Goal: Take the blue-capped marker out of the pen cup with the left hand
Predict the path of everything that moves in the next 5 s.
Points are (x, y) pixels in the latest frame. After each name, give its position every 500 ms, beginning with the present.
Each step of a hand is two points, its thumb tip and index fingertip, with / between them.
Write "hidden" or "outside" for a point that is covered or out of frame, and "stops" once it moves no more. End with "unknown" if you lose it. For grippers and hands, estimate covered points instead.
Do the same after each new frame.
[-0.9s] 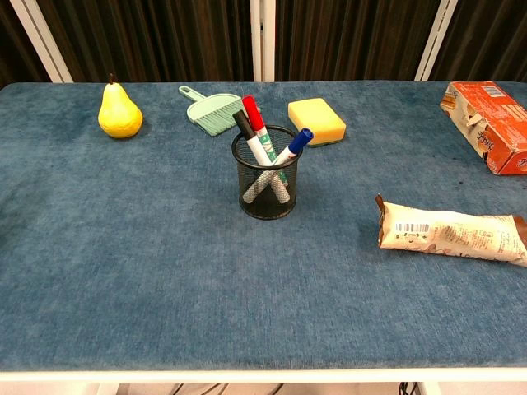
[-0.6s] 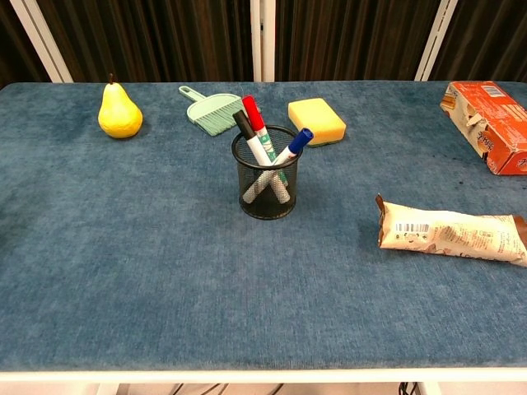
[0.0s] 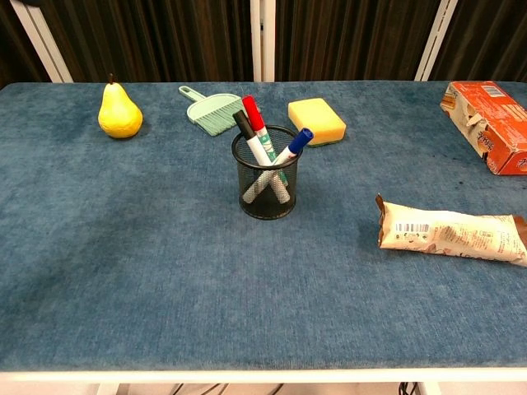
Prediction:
blue-capped marker: (278, 166) (278, 166) (278, 166) (278, 166) (278, 166) (278, 166) (277, 167) (278, 164) (280, 142) (247, 57) (170, 31)
red-capped marker: (266, 142) (266, 142) (266, 142) (266, 142) (266, 142) (265, 143) (264, 144) (264, 144) (264, 143) (258, 147) (257, 148)
left robot hand: outside (193, 153)/(271, 51) (268, 145)/(319, 85) (274, 149)/(302, 118) (287, 158)/(310, 133) (298, 156)/(314, 139) (299, 156)/(310, 139) (296, 153)/(304, 134) (293, 128)/(299, 110) (250, 27)/(255, 21) outside

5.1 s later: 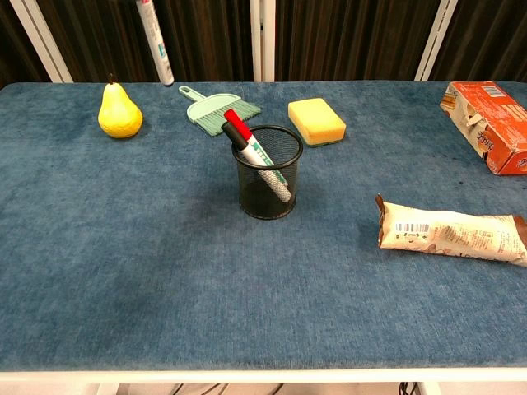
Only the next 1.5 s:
blue-capped marker: (152, 29) (131, 105) (148, 146) (152, 153)
left robot hand: outside (126, 85)/(129, 70) (79, 81)/(100, 14) outside

